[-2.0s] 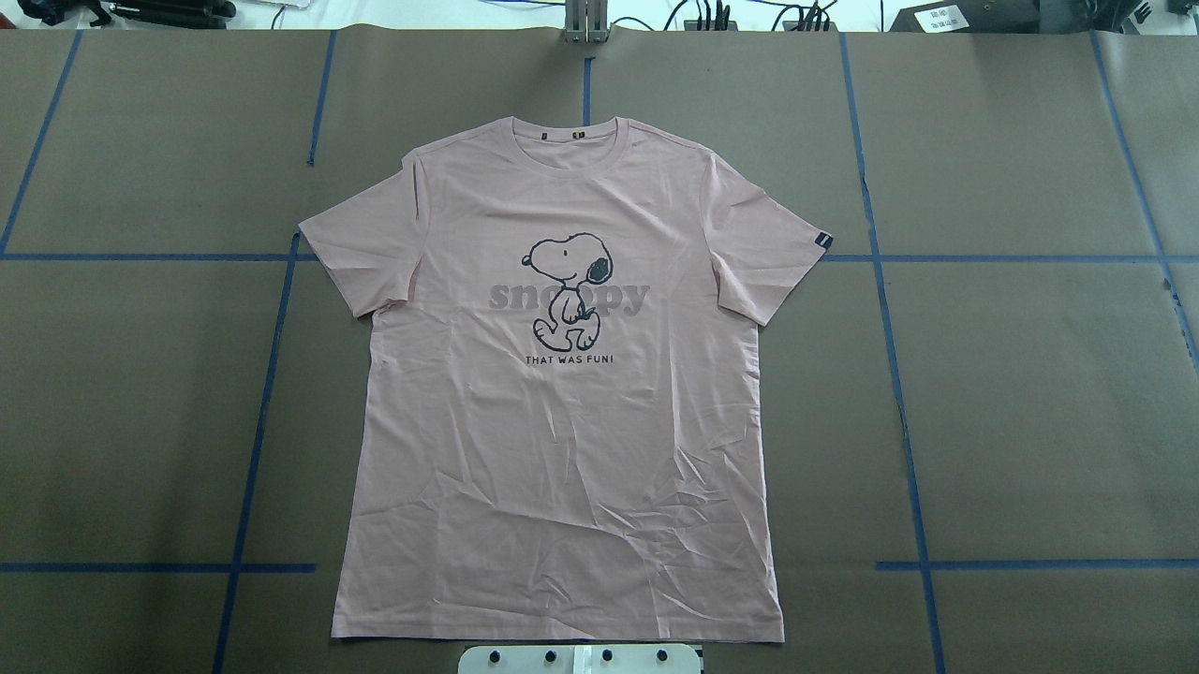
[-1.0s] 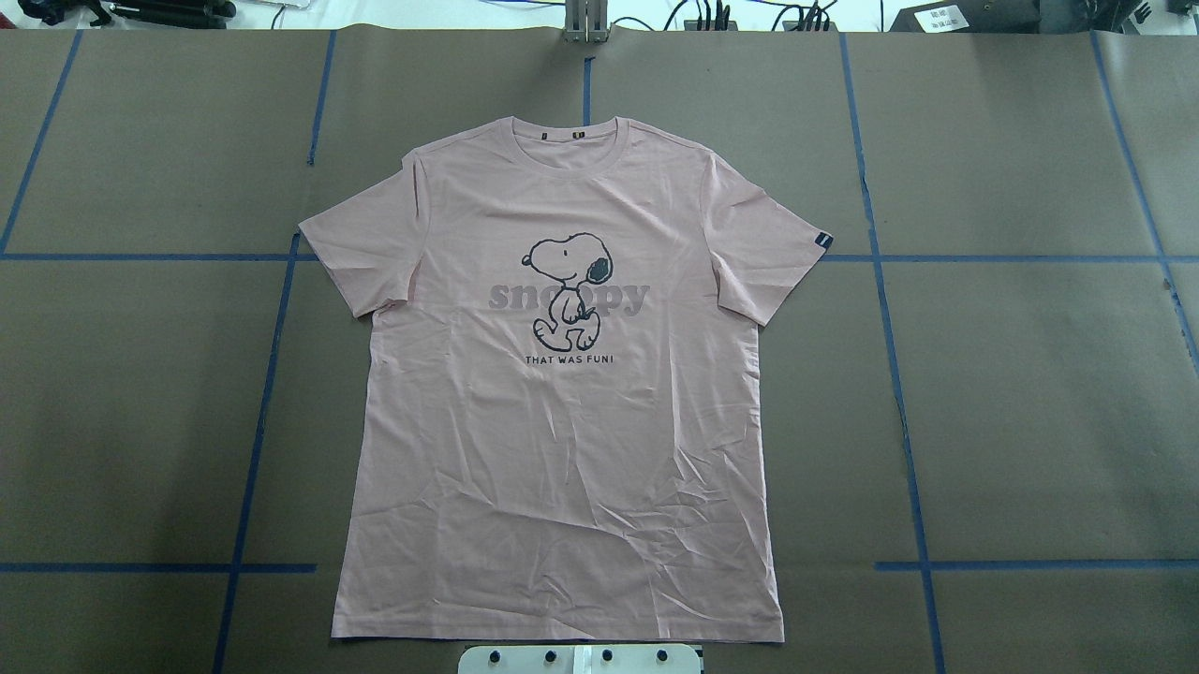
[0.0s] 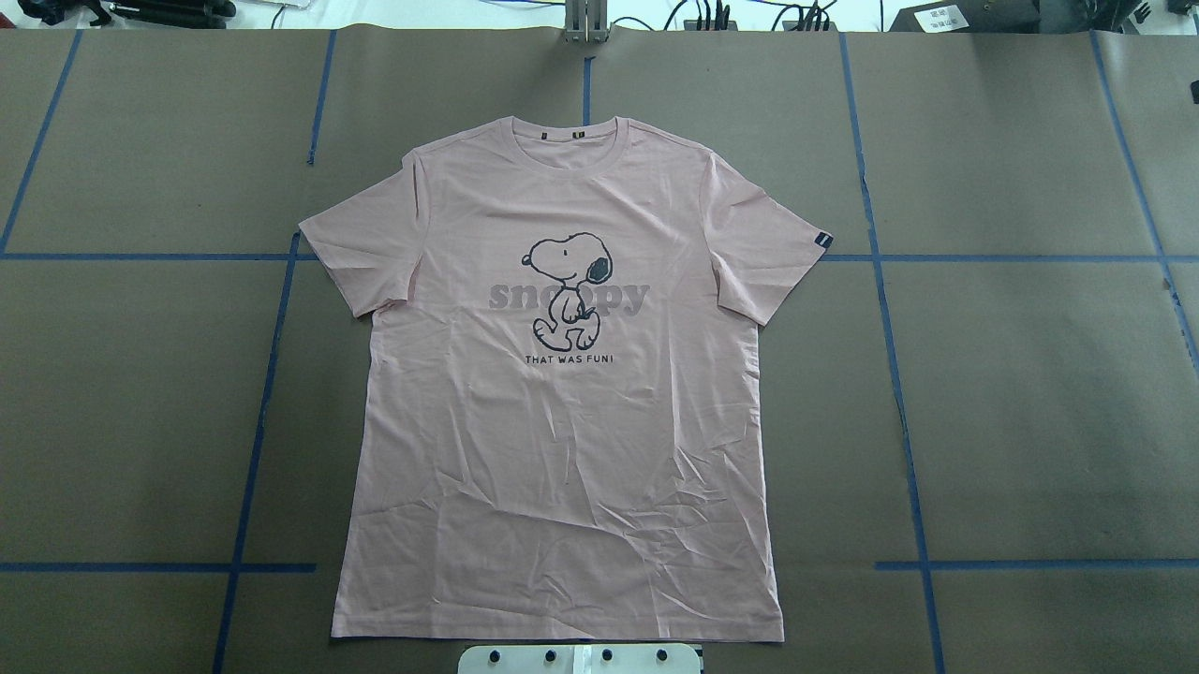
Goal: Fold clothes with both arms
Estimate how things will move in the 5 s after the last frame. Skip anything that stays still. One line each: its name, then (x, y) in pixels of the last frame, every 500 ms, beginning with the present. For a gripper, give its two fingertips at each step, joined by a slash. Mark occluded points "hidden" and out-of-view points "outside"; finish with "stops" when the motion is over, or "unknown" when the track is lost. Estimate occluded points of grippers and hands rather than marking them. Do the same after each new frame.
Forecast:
robot's left gripper: outside (21, 59)/(78, 96) (77, 79)/(130, 112) (86, 83)/(139, 116) stops
robot's right gripper: (1189, 94)/outside (985, 107)/(1053, 115) (839, 156)/(899, 167) (801, 203)/(850, 210) (799, 224)/(841, 228) (810, 226)/(847, 230) (806, 223)/(842, 227) (806, 227)/(840, 231) (803, 231)/(836, 235) (808, 233)/(822, 234) (797, 222)/(798, 222)

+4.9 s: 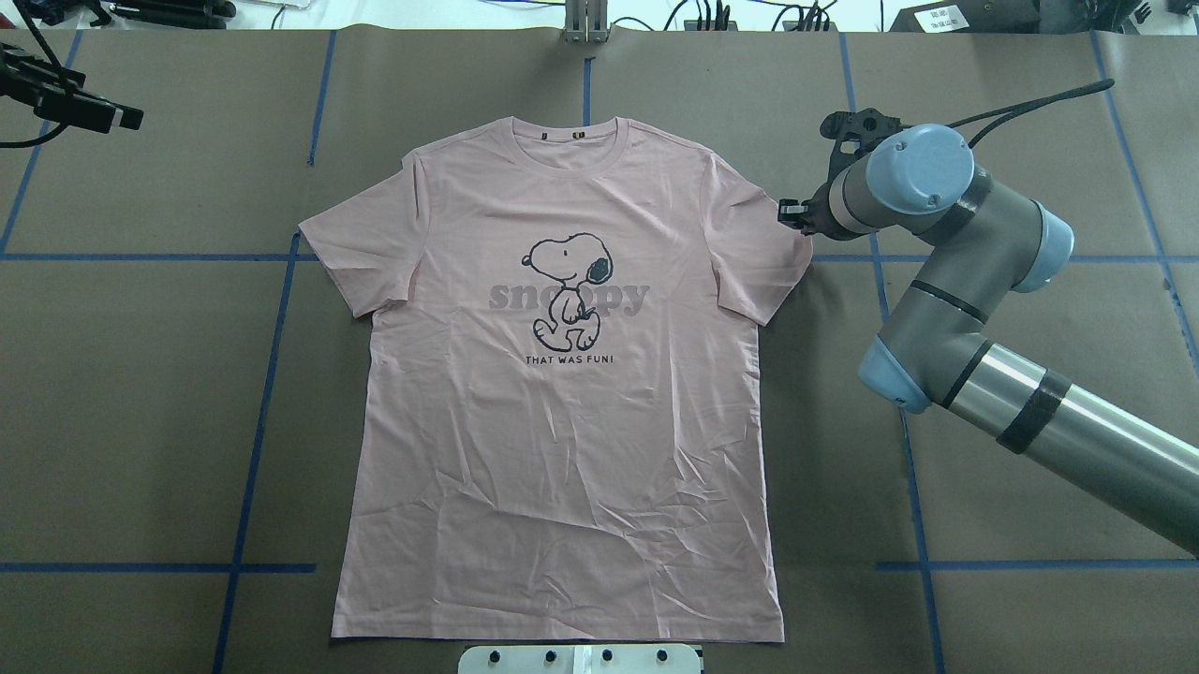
robot's left gripper: (87, 85)/(140, 120) (87, 86)/(139, 121) (87, 86)/(140, 120) (88, 86)/(141, 120) (139, 116)/(200, 135) (234, 159)/(291, 163) (287, 176)/(330, 177) (291, 202)/(329, 204) (295, 218)/(331, 220) (307, 223)/(327, 224) (319, 221)/(320, 222)
robot's right gripper: (803, 226)/(805, 227) (741, 199)/(742, 199) (685, 211)/(688, 211) (658, 194)/(703, 202) (697, 138)/(766, 143) (830, 120)/(901, 114) (849, 121)/(920, 114) stops

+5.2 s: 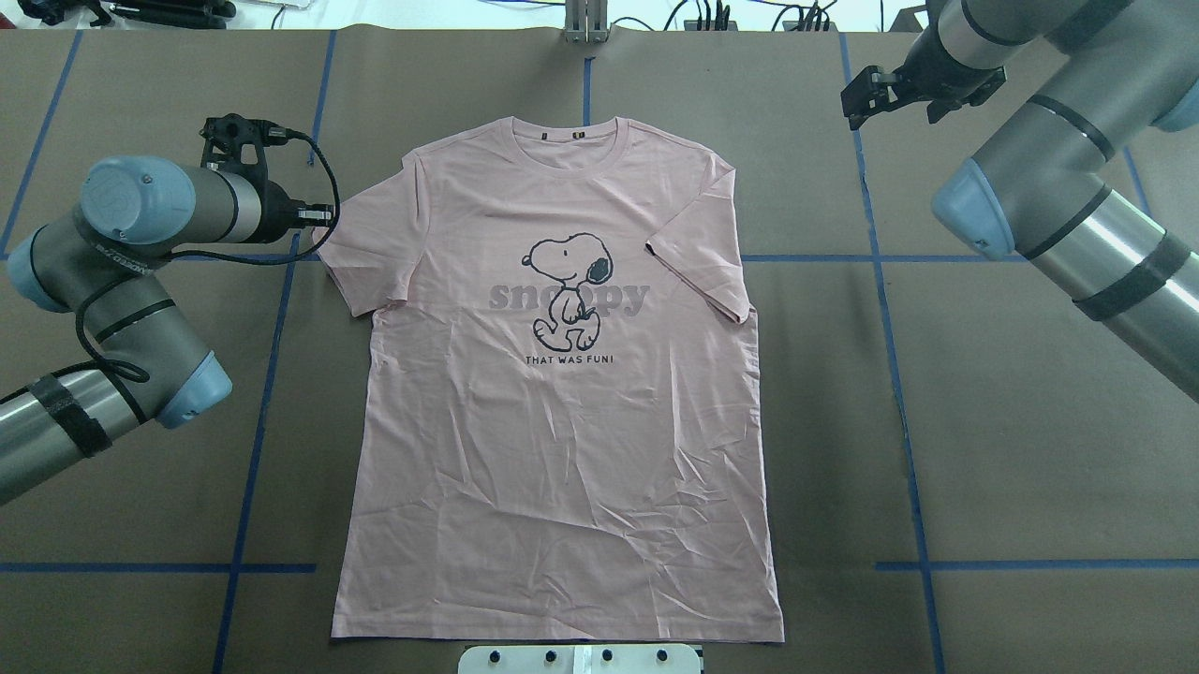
robot's left gripper: (324, 218)/(325, 218) (361, 197)/(362, 197) (431, 207)/(432, 207) (445, 213)/(446, 213) (436, 207)/(470, 210) (396, 252)/(468, 261) (379, 356)/(451, 363) (344, 465)/(412, 466) (345, 547)/(402, 546) (322, 590)/(378, 590) (330, 616)/(372, 617)
robot's right gripper: (853, 123)/(925, 117) (853, 123)/(925, 117) (851, 125)/(923, 119) (849, 125)/(921, 119) (837, 130)/(910, 127) (784, 260)/(859, 269) (747, 422)/(824, 439) (727, 504)/(800, 521) (725, 516)/(798, 533) stops

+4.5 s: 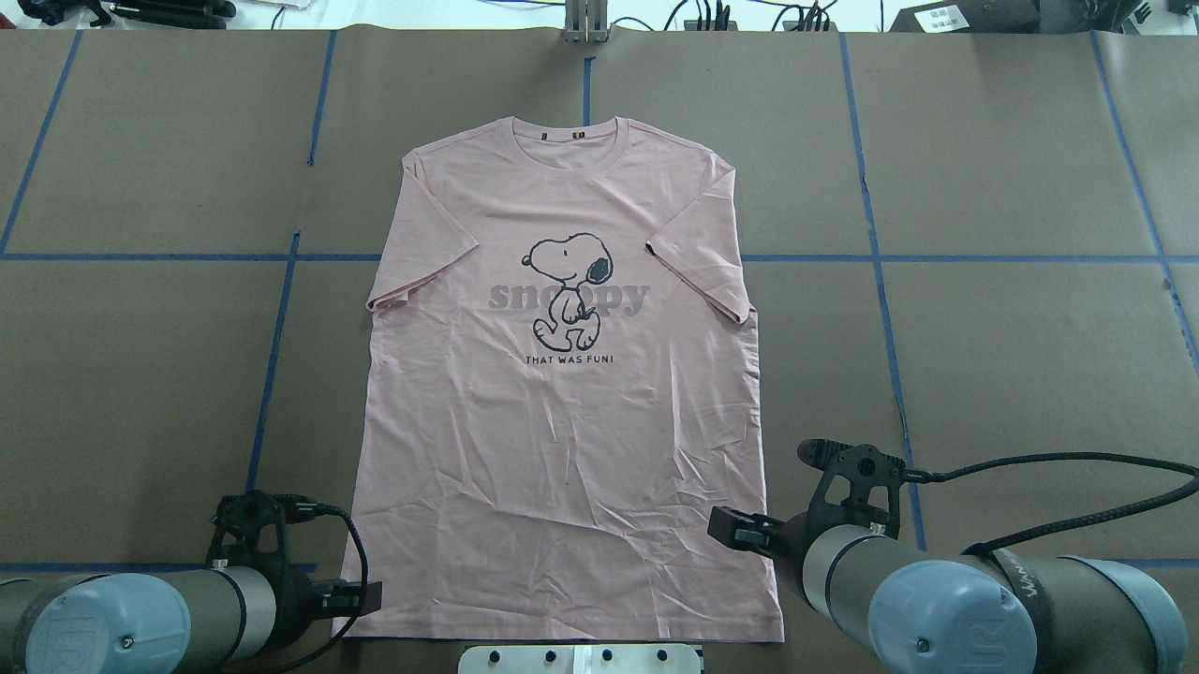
robot's left gripper: (322, 589)/(378, 589) (330, 616)/(373, 617) (338, 621)/(367, 622) (339, 623)/(365, 624) (341, 624)/(362, 624) (346, 625)/(354, 626) (350, 627)/(351, 627) stops
robot's right gripper: (725, 516)/(798, 533) (726, 515)/(799, 532) (725, 515)/(798, 532) (725, 515)/(798, 532) (725, 515)/(798, 532) (725, 515)/(798, 532) (746, 532)/(815, 550) (750, 592)/(808, 610) (751, 620)/(800, 634) (750, 622)/(794, 634) (746, 623)/(789, 634)

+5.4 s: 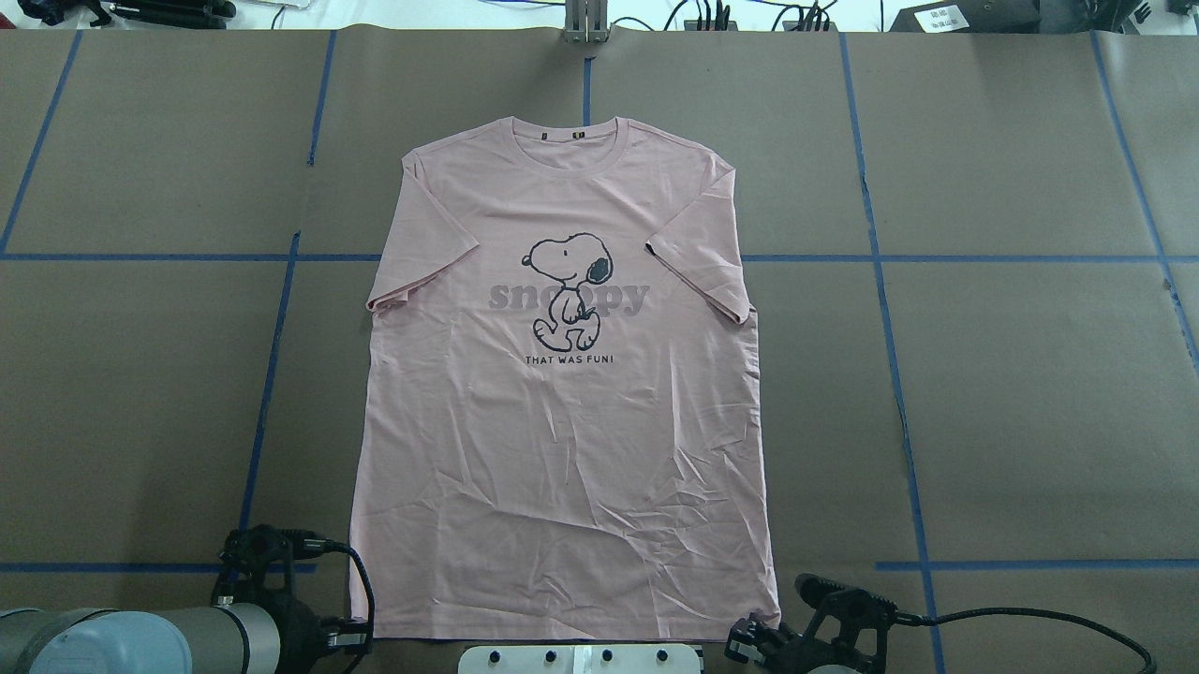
pink Snoopy T-shirt: (564, 386) (565, 394) (569, 439) (567, 433) (559, 382) (552, 340) (551, 328) stops
robot's left gripper: (359, 626)/(360, 626) (356, 635)/(358, 635) (343, 664)/(345, 664) (354, 574)/(356, 574) (363, 374)/(365, 374) (342, 275)/(343, 275) (343, 246)/(345, 246) (349, 248)/(350, 249) (348, 244)/(362, 247) (325, 276)/(392, 289) (329, 380)/(396, 387)
robot's right gripper: (758, 619)/(768, 623) (771, 598)/(772, 598) (840, 591)/(842, 591) (828, 525)/(830, 525) (755, 335)/(757, 335) (724, 227)/(725, 227) (709, 204)/(710, 204) (714, 211)/(715, 211) (700, 202)/(725, 207) (696, 181)/(760, 184) (712, 179)/(779, 181)

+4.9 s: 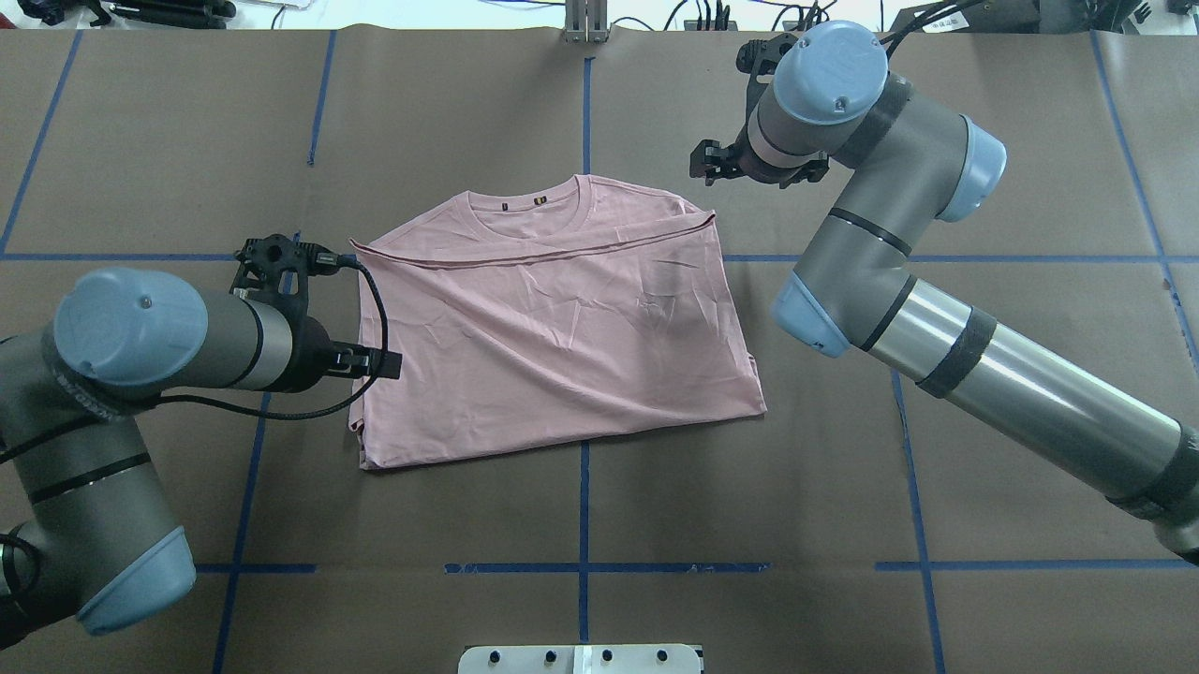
pink Snoopy T-shirt: (551, 324) (551, 324) (551, 324) (551, 324) (551, 324) (551, 322) (515, 302) (473, 268) (453, 234) (440, 225) (440, 225)
robot's left gripper: (328, 365)/(396, 372) (339, 408)/(391, 411) (350, 424)/(394, 428) (361, 440)/(400, 444) (371, 444)/(393, 446) (370, 440)/(371, 440) (302, 332)/(303, 332) (304, 177)/(305, 177) (294, 99)/(295, 99) (244, 74)/(281, 92) (236, 69)/(294, 98)
robot's right gripper: (711, 179)/(778, 181) (713, 178)/(781, 181) (714, 178)/(781, 181) (715, 178)/(782, 181) (714, 178)/(781, 181) (715, 176)/(783, 179) (719, 171)/(787, 174) (723, 167)/(791, 171) (727, 160)/(796, 165) (691, 163)/(757, 178) (602, 231)/(654, 260)

